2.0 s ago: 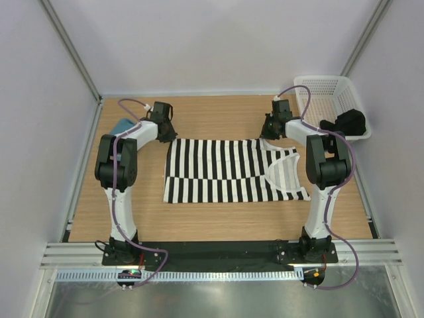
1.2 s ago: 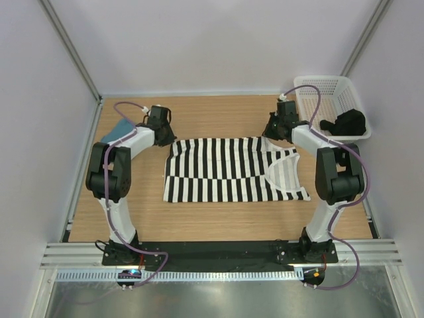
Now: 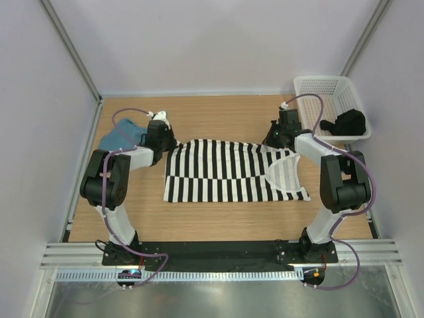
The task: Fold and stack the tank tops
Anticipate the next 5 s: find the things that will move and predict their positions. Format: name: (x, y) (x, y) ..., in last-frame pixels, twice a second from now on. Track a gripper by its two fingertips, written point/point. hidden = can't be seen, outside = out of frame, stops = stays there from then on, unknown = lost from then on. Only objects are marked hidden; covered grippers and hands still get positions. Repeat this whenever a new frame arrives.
black and white striped tank top: (233, 172) (231, 172) (231, 173) (232, 175) (233, 178) stops
robot's left gripper: (176, 141)/(176, 141) (175, 137)/(175, 137) (173, 142)/(173, 142) (171, 150)/(171, 150) (170, 158)/(170, 158) (168, 161)/(168, 161) (168, 169)/(170, 168) (161, 169)/(167, 165) (165, 169)/(170, 167) (170, 166)/(170, 166) (165, 160)/(172, 156)
robot's right gripper: (263, 143)/(263, 143) (265, 147)/(265, 147) (267, 150)/(267, 150) (266, 154)/(266, 154) (266, 167)/(266, 167) (269, 171)/(269, 171) (269, 178)/(269, 178) (266, 178)/(276, 181) (268, 183)/(279, 187) (269, 189)/(280, 195) (272, 195)/(283, 202)

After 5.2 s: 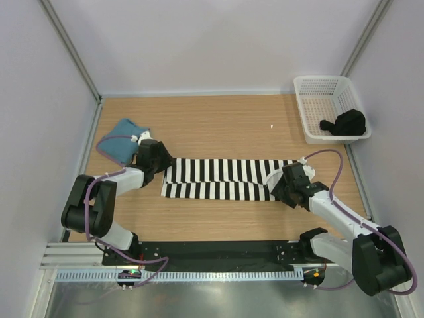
black and white striped tank top: (232, 180) (231, 173) (229, 166) (224, 166) (223, 172) (218, 173) (217, 172) (219, 163) (220, 158) stops
robot's left gripper: (164, 163)/(173, 159) (158, 163)/(169, 157) (168, 164)/(168, 164) (185, 195)/(185, 195) (199, 219)/(211, 215) (180, 217)/(199, 211) (182, 214)/(202, 208) (183, 215)/(202, 210) (185, 215)/(204, 211) (180, 206)/(195, 201) (190, 201)/(201, 198)
robot's right gripper: (273, 194)/(283, 200) (274, 175)/(283, 181) (271, 165)/(280, 170) (252, 135)/(260, 138) (236, 113)/(246, 118) (241, 131)/(254, 137) (239, 156)/(249, 161) (240, 150)/(240, 150) (242, 131)/(253, 136) (240, 177)/(249, 180) (235, 202)/(245, 205)

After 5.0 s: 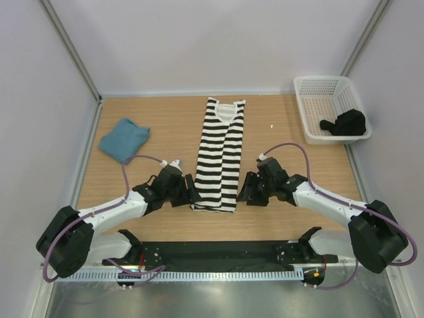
robot's left gripper: (189, 201)/(201, 198) (190, 201)/(200, 199) (192, 206)/(199, 205) (194, 209)/(205, 207) (195, 207)/(204, 205) (201, 204)/(201, 204) (198, 214)/(206, 212) (204, 214)/(204, 214) (208, 211)/(208, 210) (210, 224)/(210, 224) (207, 203)/(207, 203)
robot's right gripper: (237, 200)/(247, 203) (232, 211)/(237, 213) (239, 211)/(239, 211) (240, 211)/(240, 211) (240, 211)/(241, 211) (241, 212)/(241, 212) (243, 211)/(243, 211) (243, 211)/(243, 211) (243, 205)/(244, 206) (250, 211)/(251, 211) (250, 191)/(250, 191)

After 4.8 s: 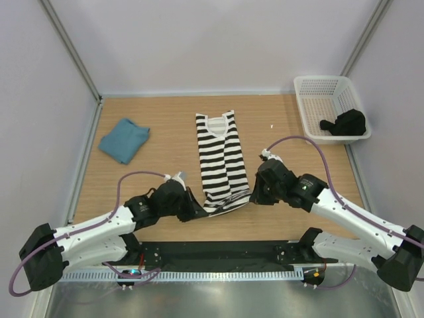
black and white striped tank top: (222, 164) (222, 155) (224, 152) (223, 150) (223, 147) (222, 145) (220, 144) (220, 144) (220, 144) (222, 150) (221, 155)
robot's left gripper: (207, 213)/(207, 213) (208, 185)/(208, 185) (208, 168)/(208, 168) (207, 160)/(207, 160) (210, 154)/(210, 154) (207, 156)/(208, 155) (195, 153)/(209, 145) (190, 162)/(205, 155) (196, 171)/(211, 167) (200, 179)/(208, 177) (201, 185)/(204, 184)
robot's right gripper: (251, 199)/(252, 199) (252, 172)/(252, 172) (247, 153)/(247, 153) (245, 146)/(245, 147) (244, 143)/(244, 143) (241, 140)/(241, 140) (237, 143)/(252, 147) (241, 160)/(252, 163) (243, 170)/(248, 171) (242, 185)/(243, 185) (242, 186)/(242, 186)

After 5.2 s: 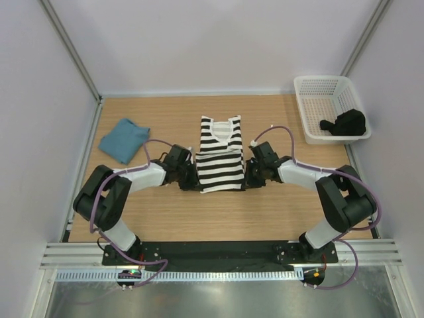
black and white striped tank top: (221, 156) (225, 164) (225, 165) (224, 166) (222, 167) (222, 167) (223, 167) (223, 168) (224, 168) (226, 170) (228, 171)
robot's left gripper: (202, 189)/(203, 189) (203, 198)/(203, 198) (203, 198)/(203, 198) (202, 200)/(202, 200) (201, 201)/(201, 201) (201, 201)/(201, 201) (202, 202)/(202, 202) (202, 204)/(203, 203) (203, 204)/(203, 204) stops
robot's right gripper: (242, 187)/(243, 187) (245, 189)/(253, 189) (239, 166)/(247, 166) (240, 165)/(245, 164) (240, 166)/(240, 166) (241, 159)/(241, 159) (247, 165)/(247, 165) (244, 168)/(255, 169) (243, 197)/(250, 197) (246, 207)/(246, 207) (248, 208)/(248, 208)

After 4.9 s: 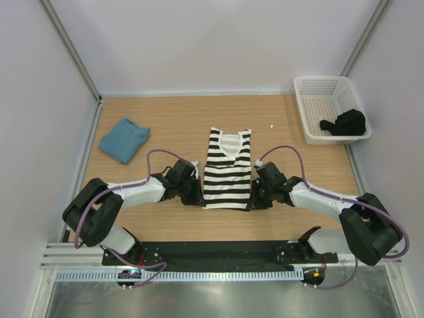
black and white striped tank top: (228, 171) (228, 171) (227, 171) (226, 176) (225, 183) (225, 189) (227, 192) (229, 195) (228, 194) (229, 193) (229, 190)
robot's left gripper: (205, 205)/(205, 205) (199, 206)/(207, 205) (206, 208)/(206, 208) (207, 210)/(207, 210) (204, 210)/(204, 210) (208, 216)/(208, 216) (213, 227)/(213, 226) (216, 226)/(216, 226) (214, 218)/(215, 217) (208, 207)/(209, 207) (207, 192)/(207, 192)
robot's right gripper: (248, 208)/(248, 208) (248, 207)/(248, 207) (249, 207)/(249, 207) (253, 209)/(253, 209) (255, 201)/(255, 201) (258, 200)/(258, 200) (263, 203)/(263, 203) (264, 202)/(264, 202) (260, 190)/(260, 190) (256, 184)/(256, 184) (255, 172)/(255, 172)

